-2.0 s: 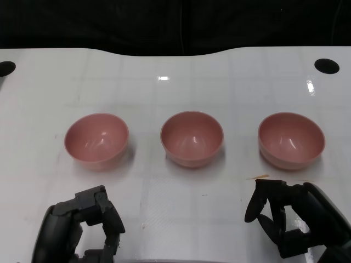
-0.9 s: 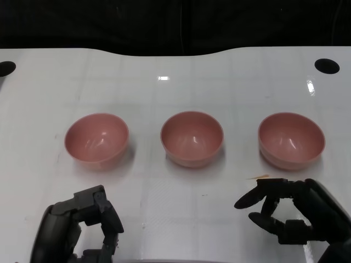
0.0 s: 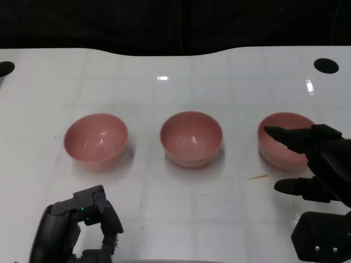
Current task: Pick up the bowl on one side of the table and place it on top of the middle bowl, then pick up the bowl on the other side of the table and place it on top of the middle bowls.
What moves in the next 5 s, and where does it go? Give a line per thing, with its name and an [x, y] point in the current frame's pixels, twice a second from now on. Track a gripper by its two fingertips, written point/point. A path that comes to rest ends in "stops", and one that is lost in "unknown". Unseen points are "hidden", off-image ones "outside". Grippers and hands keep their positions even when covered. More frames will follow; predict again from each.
pink bowl: [291, 140] [291, 140] [296, 139] [288, 129] [258, 105] [223, 95] [203, 114] [192, 126] [190, 130] stops
left gripper: [114, 228]/[122, 232] [116, 228]/[123, 233] [117, 228]/[125, 233] [118, 229]/[126, 234] [118, 229]/[127, 234] [119, 229]/[127, 234] [120, 229]/[128, 234] [123, 230]/[131, 235] [123, 230]/[131, 234] [122, 229]/[130, 233] [122, 226]/[130, 229]
right gripper: [274, 186]/[264, 128] [278, 176]/[269, 125] [279, 180]/[271, 138] [273, 164]/[272, 142] [248, 140]/[250, 123] [218, 133]/[219, 116] [203, 150]/[200, 132] [193, 160]/[182, 139] [196, 168]/[178, 139] [204, 178]/[185, 140] [216, 189]/[196, 147]

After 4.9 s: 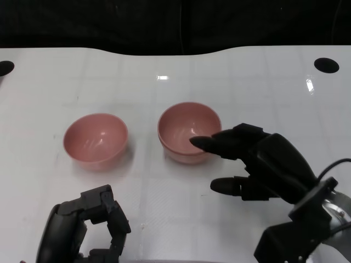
pink bowl: [97, 141] [97, 141] [97, 141] [97, 141] [97, 141] [97, 141] [95, 132] [93, 123] [110, 100] [140, 67] [165, 84]
left gripper: [121, 228]/[129, 232] [124, 218]/[132, 214] [117, 208]/[122, 172] [109, 197]/[113, 133] [115, 173]/[115, 110] [120, 175]/[112, 144] [119, 164]/[111, 139] [118, 152]/[111, 134] [132, 134]/[128, 117] [157, 110]/[157, 91] [176, 126]/[179, 105]
right gripper: [211, 185]/[190, 140] [239, 206]/[220, 178] [256, 214]/[240, 204] [270, 220]/[256, 227] [273, 219]/[258, 225] [270, 216]/[255, 223] [269, 216]/[254, 223] stops

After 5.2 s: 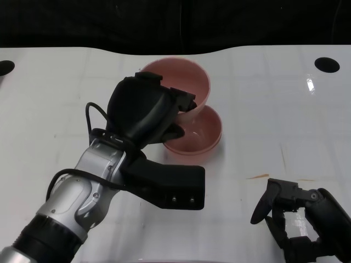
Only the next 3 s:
pink bowl: [174, 90] [190, 119] [190, 127] stops
left gripper: [184, 132]/[188, 111] [201, 153]/[201, 130] [194, 164]/[204, 127] [204, 164]/[219, 96] [185, 169]/[199, 98] [147, 170]/[160, 152] [115, 221]/[127, 219]

